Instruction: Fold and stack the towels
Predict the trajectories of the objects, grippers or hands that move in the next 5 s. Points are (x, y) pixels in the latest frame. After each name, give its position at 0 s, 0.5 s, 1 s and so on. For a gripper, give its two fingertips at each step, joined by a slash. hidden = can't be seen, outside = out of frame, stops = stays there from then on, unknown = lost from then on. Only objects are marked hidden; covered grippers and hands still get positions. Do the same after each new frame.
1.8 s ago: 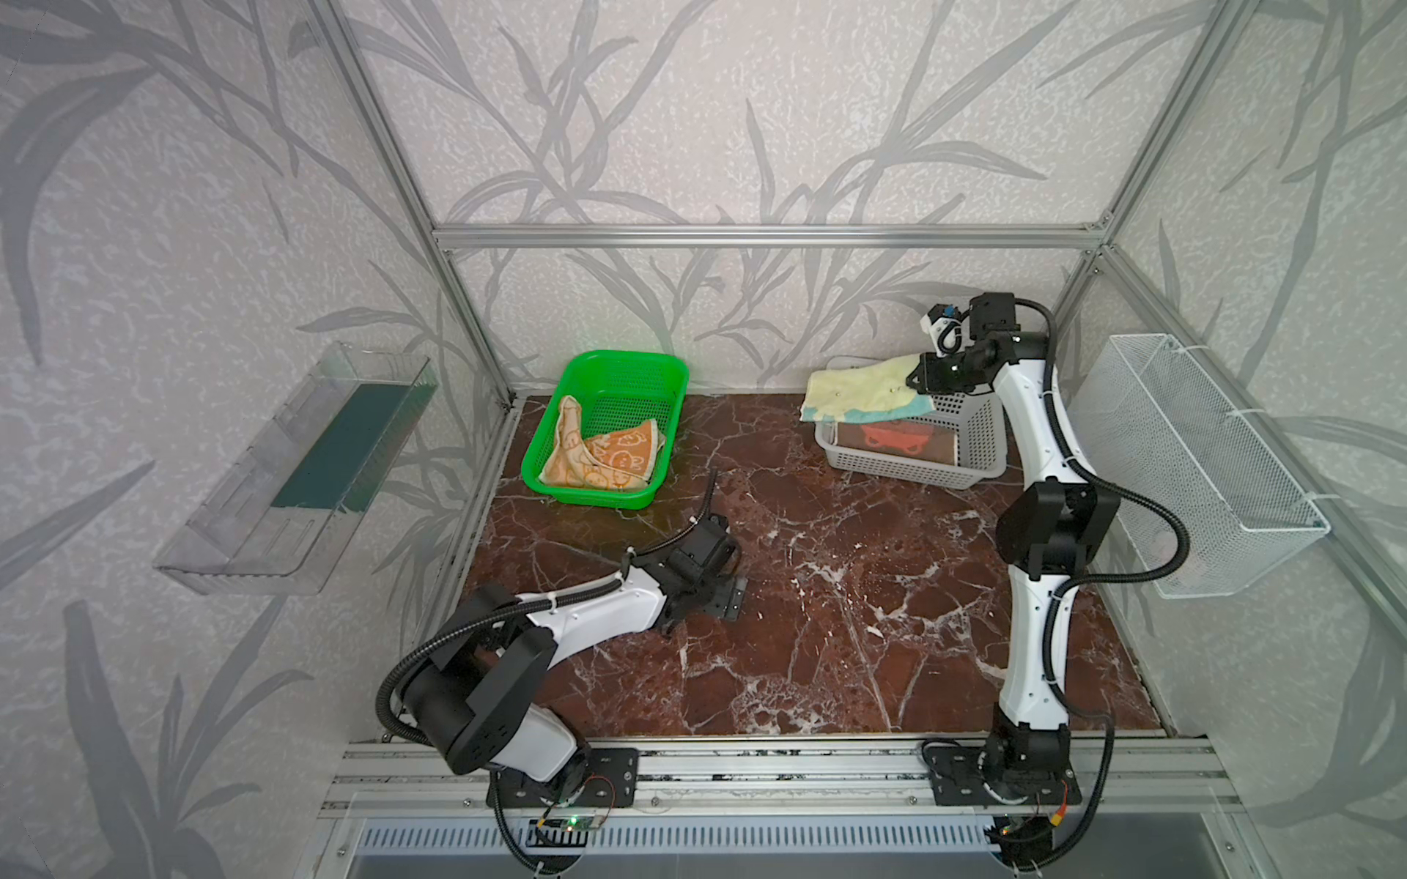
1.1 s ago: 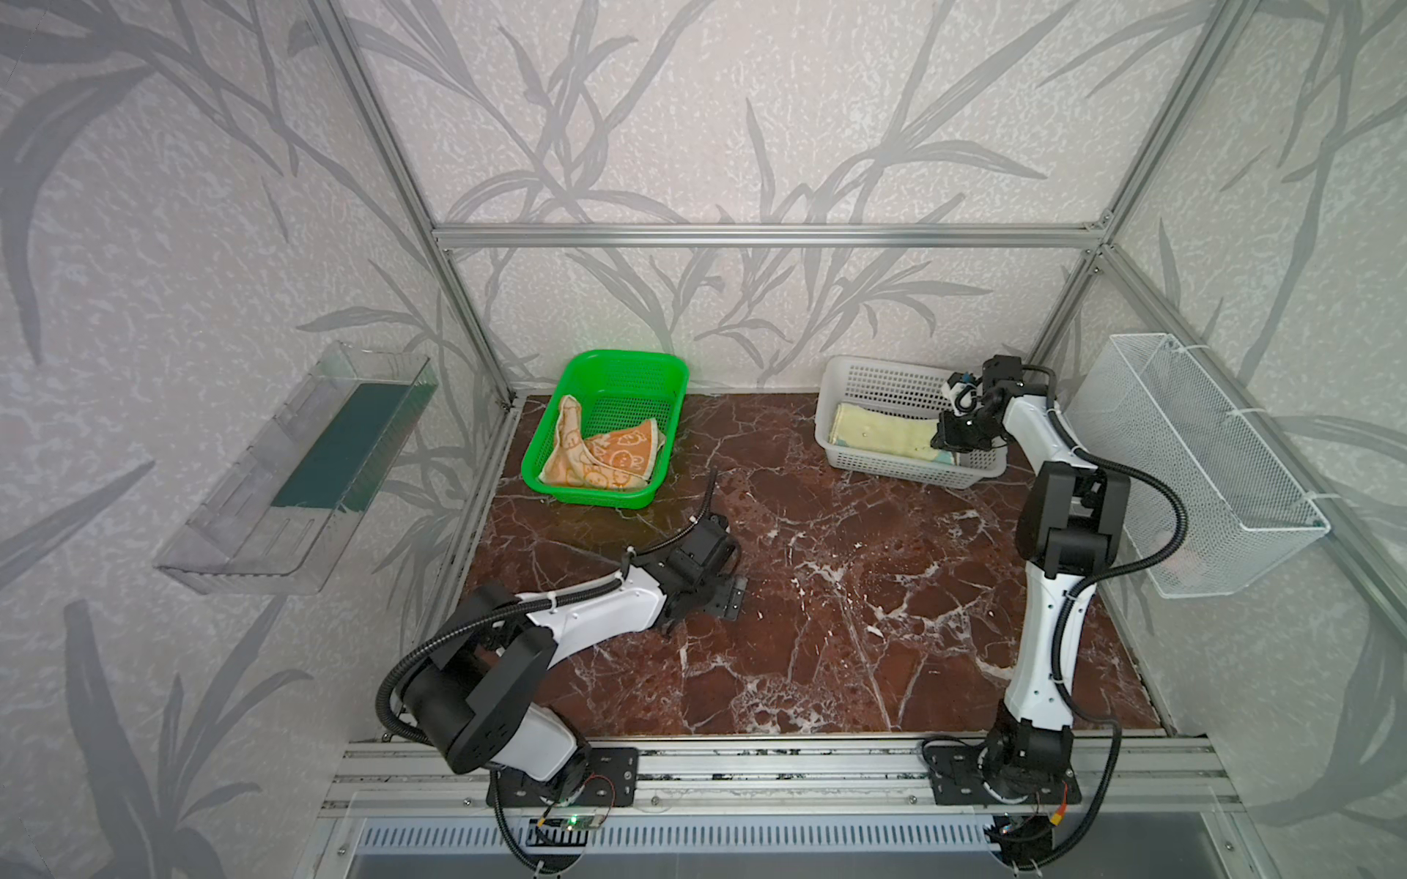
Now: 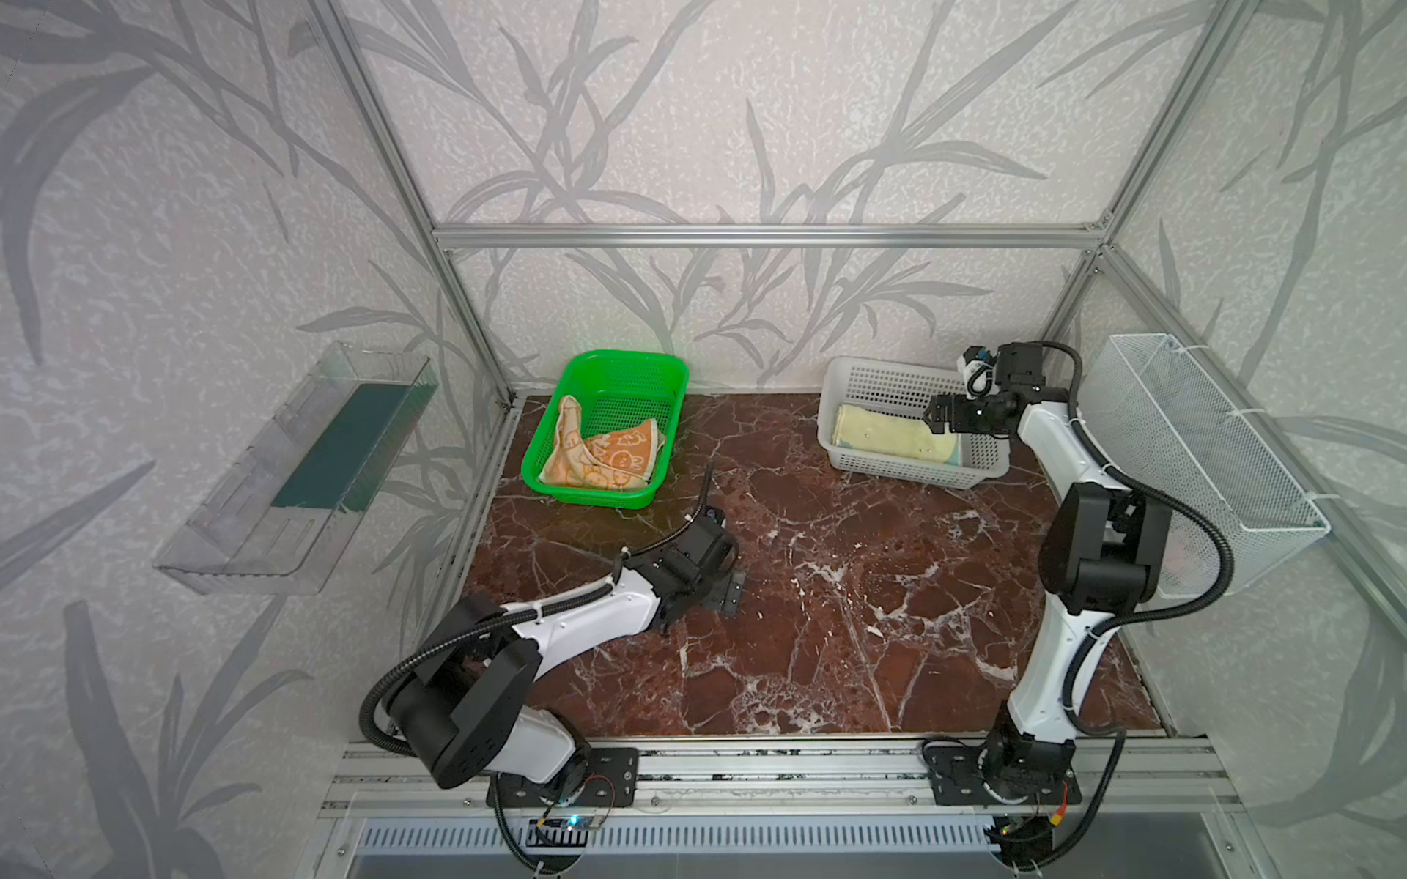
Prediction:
orange rabbit-print towel: (598, 453) (598, 453) (598, 453) (598, 453) (600, 453) (609, 440) (627, 409) (767, 455) (754, 527) (738, 541) (725, 551)
robot's left gripper: (692, 567)/(741, 583) (676, 520)/(729, 533) (593, 455)/(649, 448) (563, 454)/(609, 442) (574, 457)/(594, 450) (593, 447)/(593, 447) (623, 393)/(623, 393) (751, 439)/(751, 439) (752, 506)/(752, 506) (709, 539)/(736, 543) (700, 542)/(731, 548)
robot's right gripper: (923, 417)/(968, 417) (861, 422)/(910, 404) (799, 457)/(846, 428) (791, 516)/(835, 492) (791, 546)/(836, 524) (788, 551)/(830, 530) (787, 548)/(831, 527) (811, 540)/(860, 520) (832, 546)/(881, 520) (790, 576)/(823, 542) (737, 579)/(762, 553)

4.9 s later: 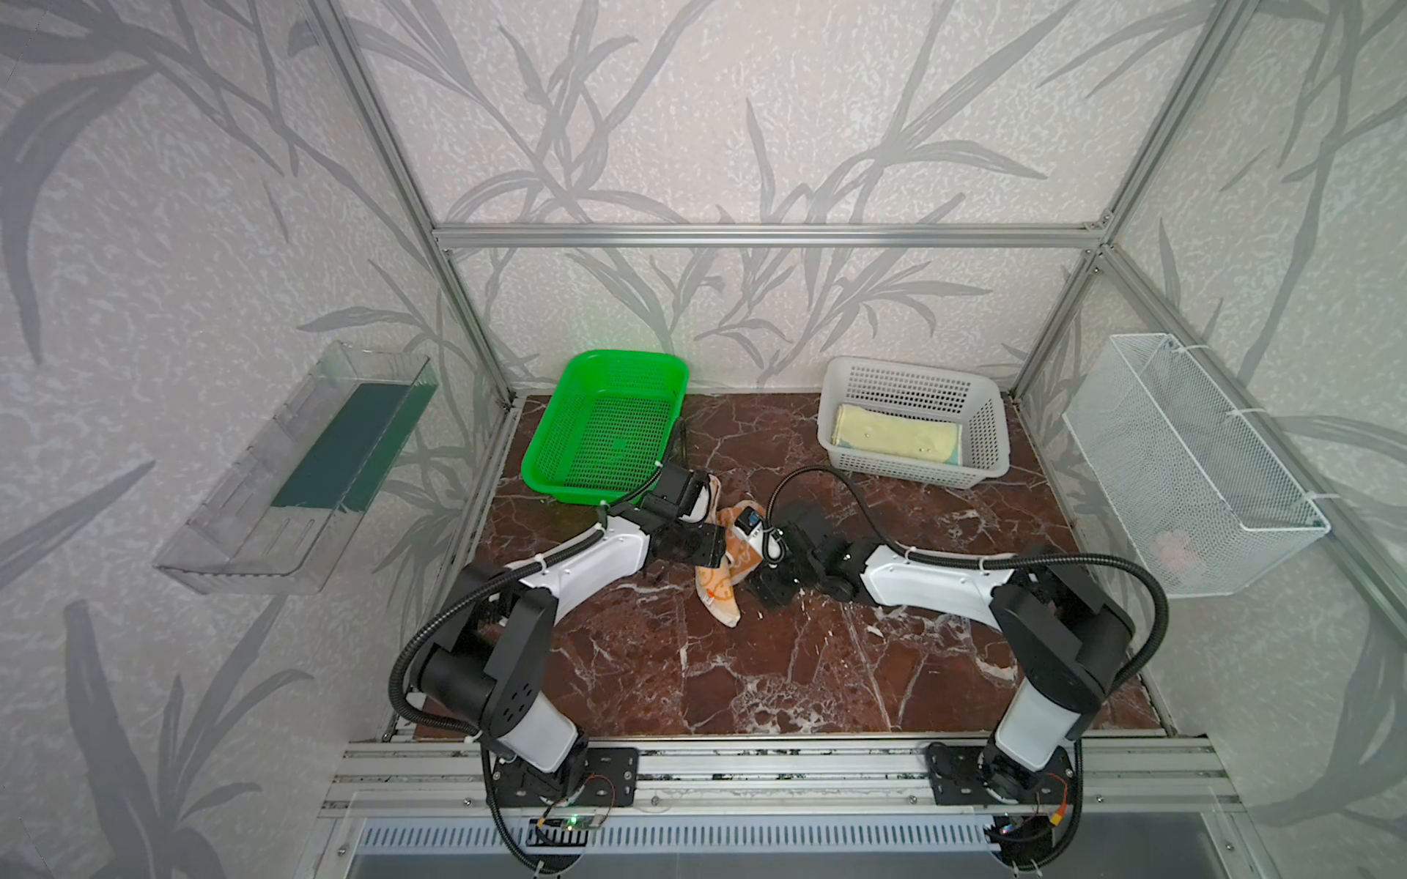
robot's left gripper: (700, 542)/(731, 548) (690, 541)/(722, 547) (687, 544)/(718, 550) (686, 550)/(717, 555) (685, 551)/(715, 561) (681, 545)/(711, 557) (683, 535)/(713, 550) (680, 522)/(711, 537) (676, 518)/(708, 533) (676, 518)/(707, 532) (680, 504)/(709, 526)
robot's right gripper: (744, 584)/(768, 554) (728, 566)/(748, 549) (729, 550)/(737, 544) (745, 546)/(745, 545) (718, 523)/(719, 522) (705, 536)/(721, 523) (742, 547)/(756, 522) (748, 573)/(752, 545) (744, 559)/(745, 541) (745, 542)/(745, 541) (759, 524)/(759, 523)

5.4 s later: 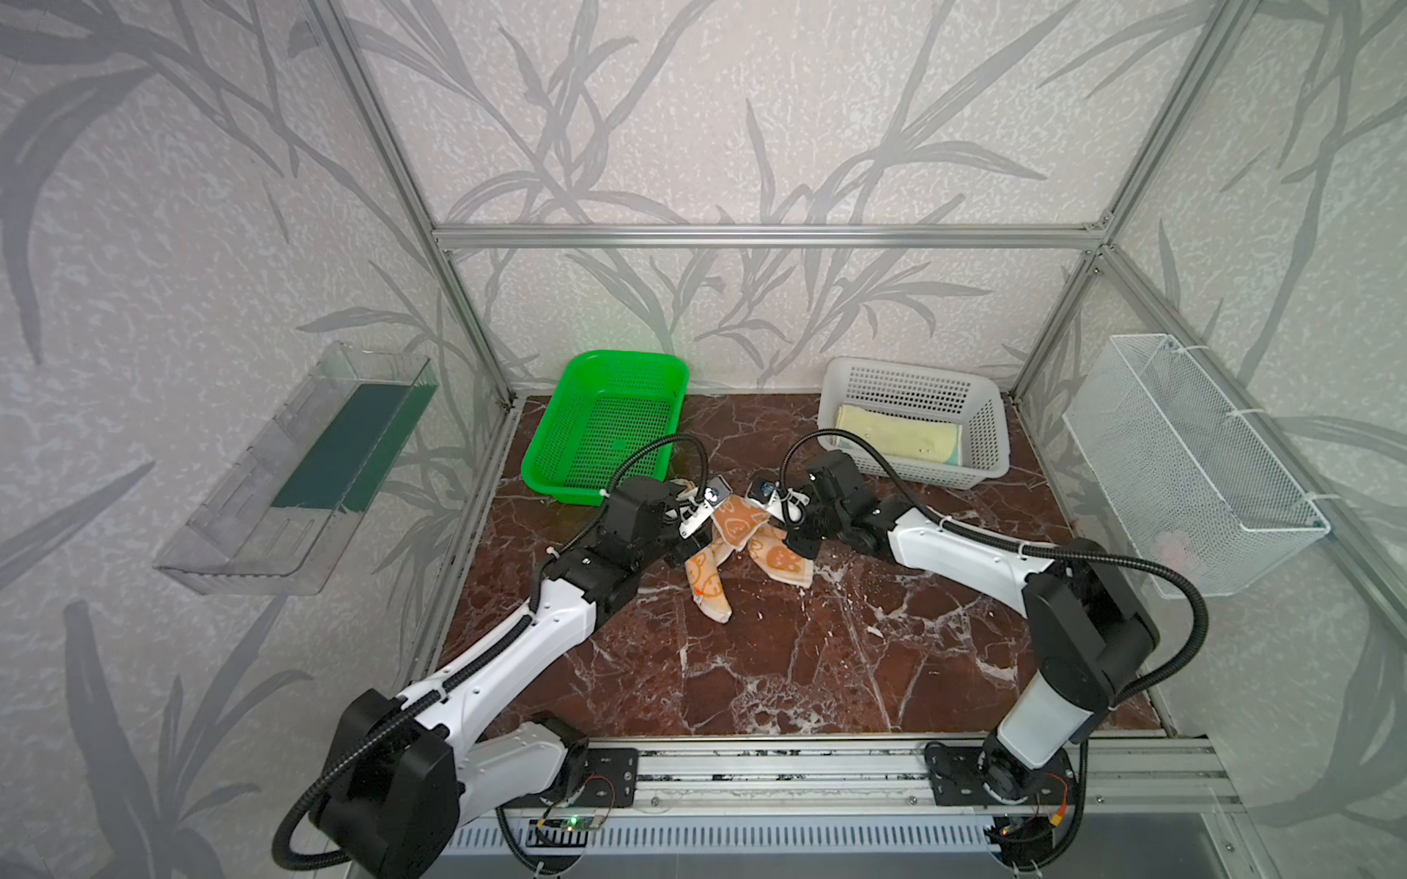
orange rabbit-print towel: (739, 547) (739, 543) (739, 545) (739, 547) (738, 545) (736, 543) (735, 541) (736, 541) (736, 541) (740, 529) (753, 500)
robot's left gripper: (692, 492)/(714, 523) (714, 511)/(730, 546) (720, 504)/(734, 533) (732, 508)/(740, 522) (738, 507)/(738, 507) (732, 475)/(732, 475) (728, 474)/(728, 474) (727, 474)/(727, 474) (727, 474)/(727, 474) (726, 474)/(726, 474) (738, 416)/(738, 416)
robot's right gripper: (770, 523)/(771, 522) (764, 498)/(765, 497) (765, 502)/(766, 502) (766, 507)/(767, 506) (766, 508)/(767, 507) (773, 531)/(782, 522) (794, 562)/(803, 553) (800, 557)/(807, 552) (800, 560)/(804, 556) (809, 551)/(810, 551) (844, 430)/(845, 429)

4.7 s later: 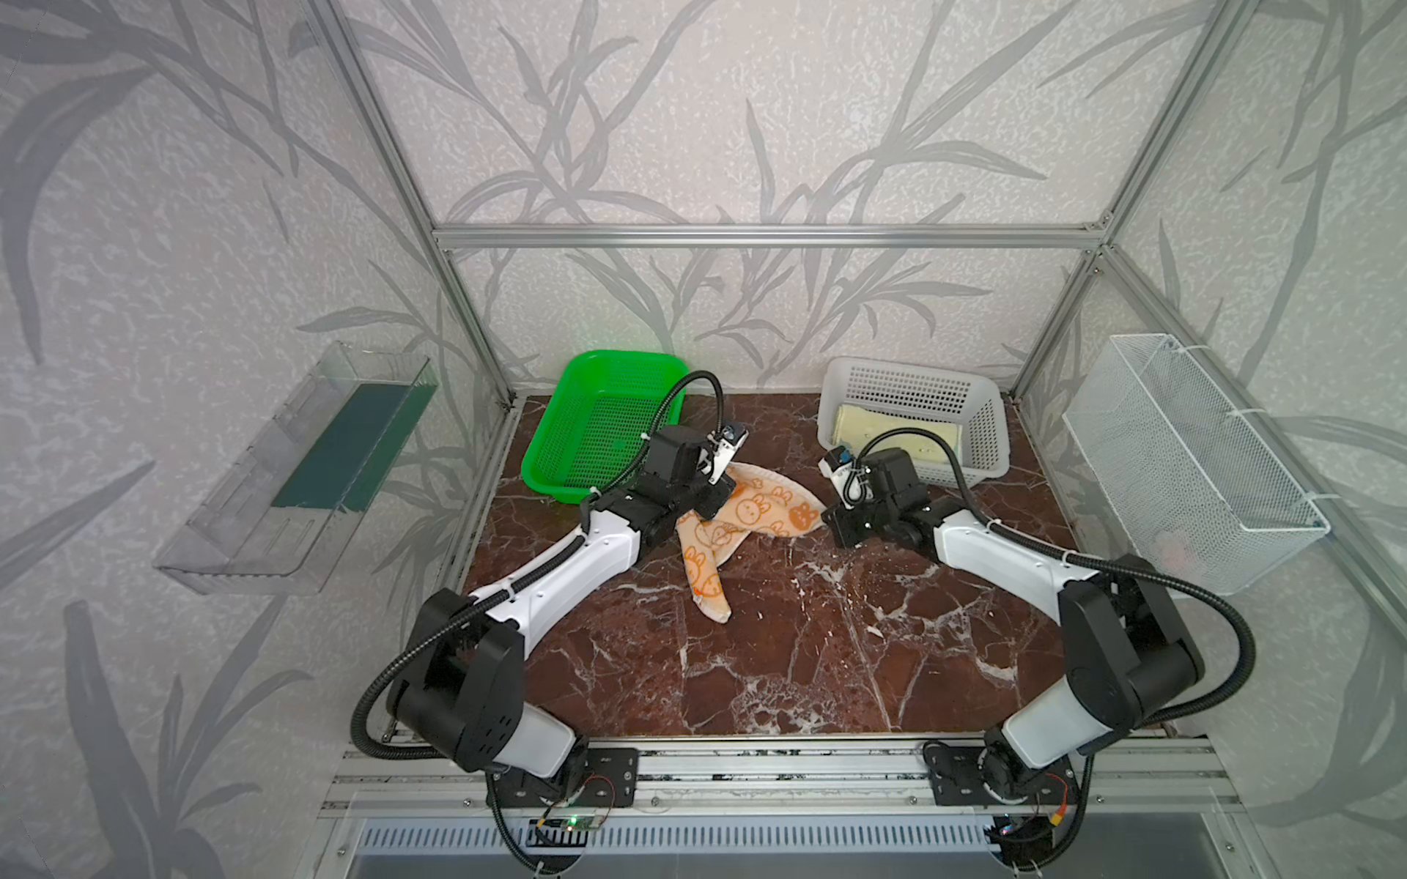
orange rabbit-print towel: (743, 521) (759, 487) (776, 458) (800, 504) (797, 549) (781, 542) (778, 549) (778, 554) (780, 565) (785, 576) (787, 583)
robot's left gripper: (729, 468)/(729, 468) (738, 388)/(738, 388) (719, 398)/(719, 398) (701, 464)/(701, 464) (700, 465)/(700, 465) (708, 425)/(708, 425) (711, 437)/(711, 437) (716, 445)/(716, 445) (721, 483)/(721, 483) (729, 516)/(729, 516) (737, 546)/(737, 546)
robot's right gripper: (824, 516)/(825, 516) (858, 388)/(860, 387) (884, 369)/(885, 368) (915, 408)/(916, 406) (906, 416)/(907, 415) (852, 409)/(853, 408) (824, 428)/(825, 428) (824, 446)/(825, 445) (837, 470)/(838, 469) (855, 502)/(856, 501) (866, 555)/(867, 555)

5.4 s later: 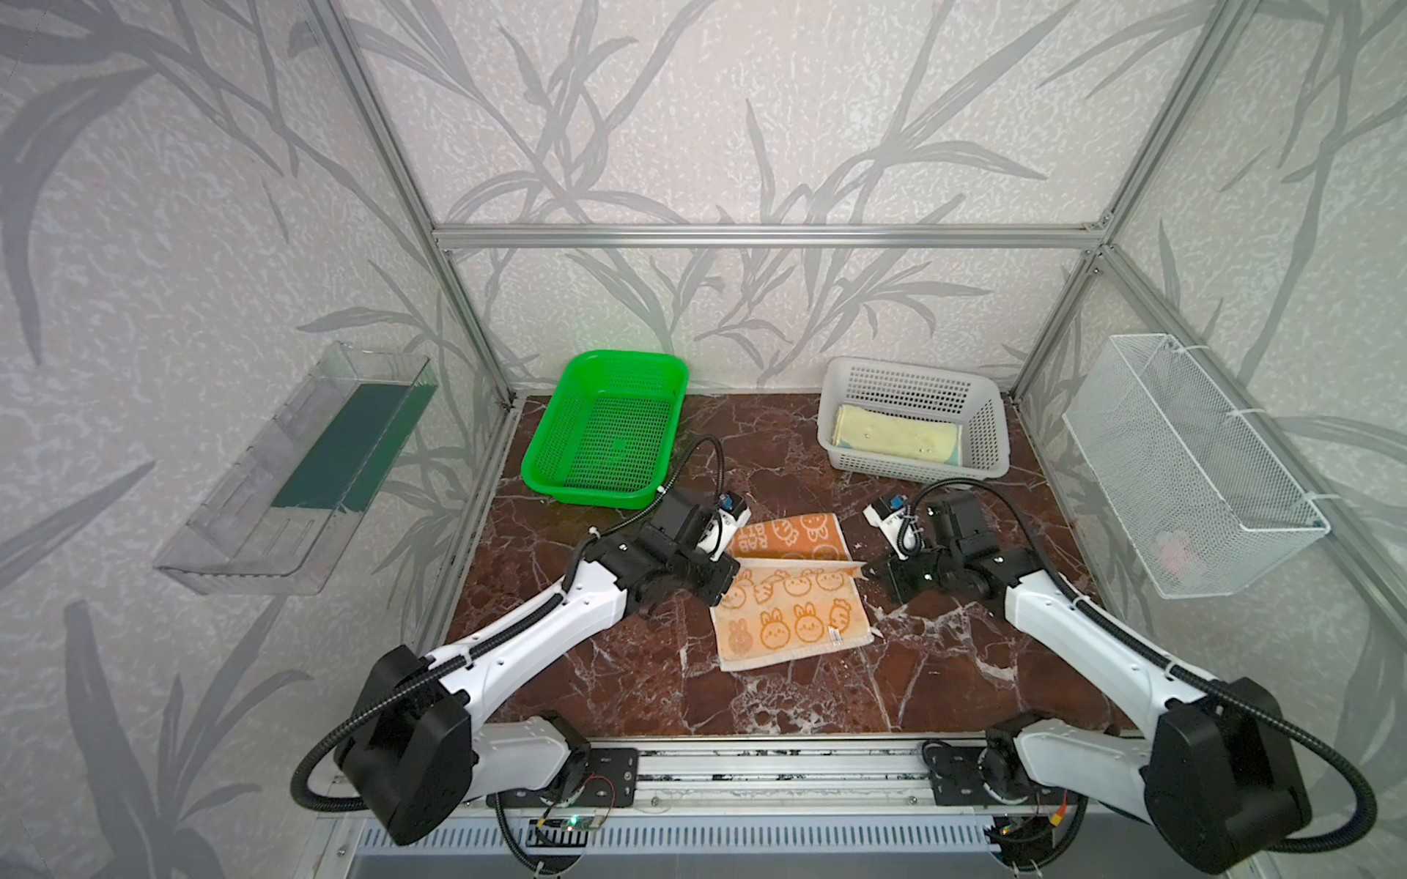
robot's left gripper: (736, 570)/(736, 570) (736, 592)/(736, 592) (741, 615)/(741, 615) (744, 632)/(745, 632) (736, 636)/(745, 642) (722, 620)/(739, 630) (687, 565)/(709, 569) (681, 534)/(702, 539) (686, 522)/(708, 528) stops
robot's right gripper: (864, 571)/(865, 571) (866, 597)/(867, 596) (863, 616)/(864, 615) (857, 622)/(865, 620) (864, 625)/(882, 621) (852, 611)/(870, 607) (832, 622)/(849, 616) (810, 639)/(829, 633) (801, 592)/(821, 582) (826, 530)/(843, 522) (821, 520)/(836, 514)

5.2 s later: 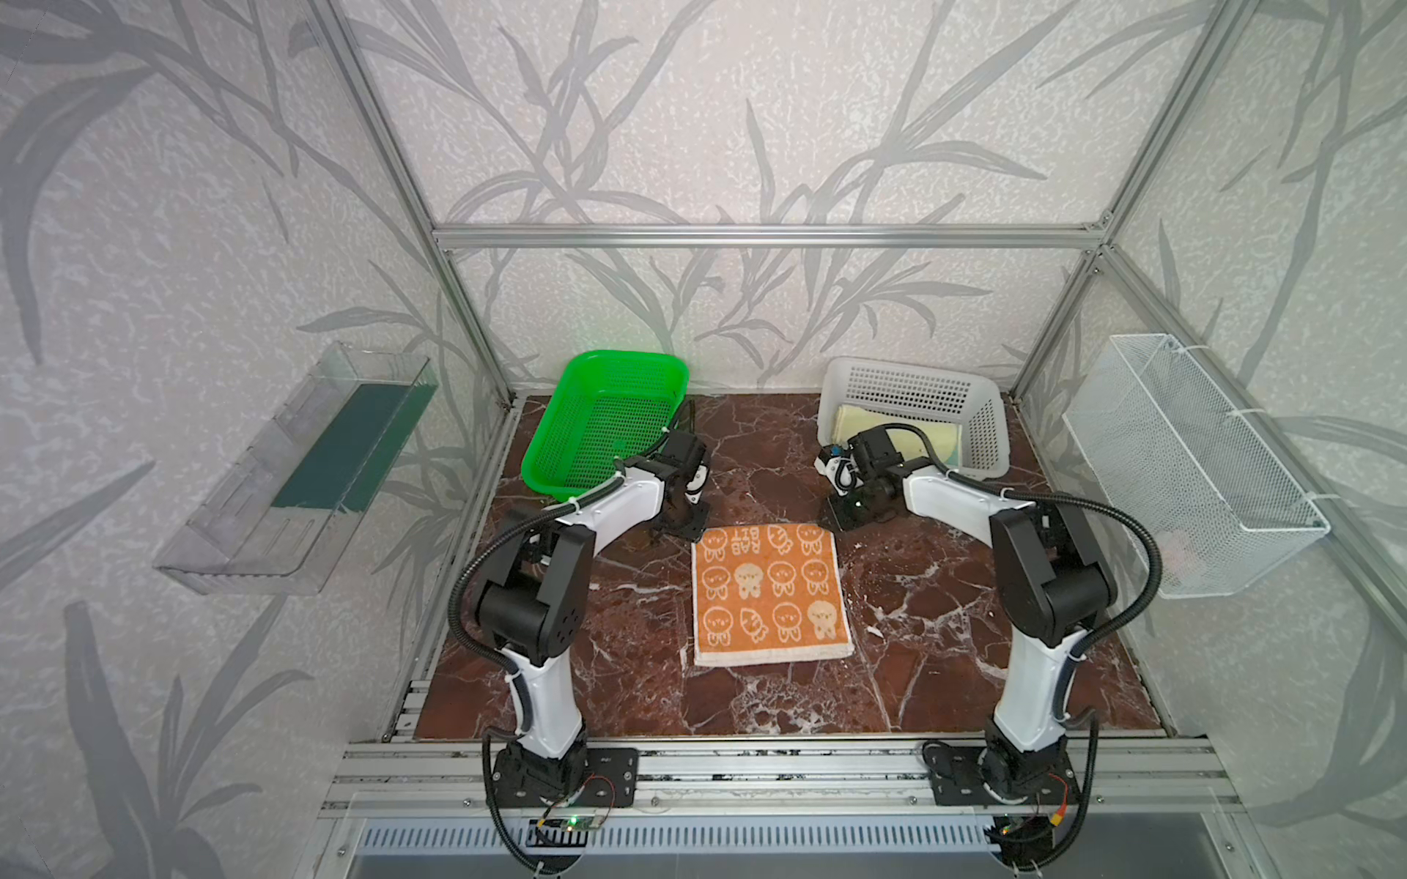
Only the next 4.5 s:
orange rabbit-print towel: (769, 593) (769, 593) (769, 593) (769, 593) (769, 593) (769, 593) (770, 591) (772, 586) (775, 573) (776, 565)
robot's left gripper: (689, 522)/(708, 529) (695, 521)/(713, 528) (697, 529)/(711, 535) (698, 530)/(709, 535) (700, 531)/(709, 535) (703, 532)/(709, 535) (708, 533)/(708, 533) (709, 525)/(709, 525) (709, 517)/(709, 517) (707, 496)/(707, 496)
robot's right gripper: (819, 522)/(833, 517) (817, 530)/(832, 526) (819, 530)/(834, 525) (817, 517)/(829, 507) (815, 519)/(823, 505) (817, 532)/(820, 524) (818, 528)/(818, 527) (823, 519)/(823, 518) (828, 512)/(829, 511) (824, 486)/(824, 486)

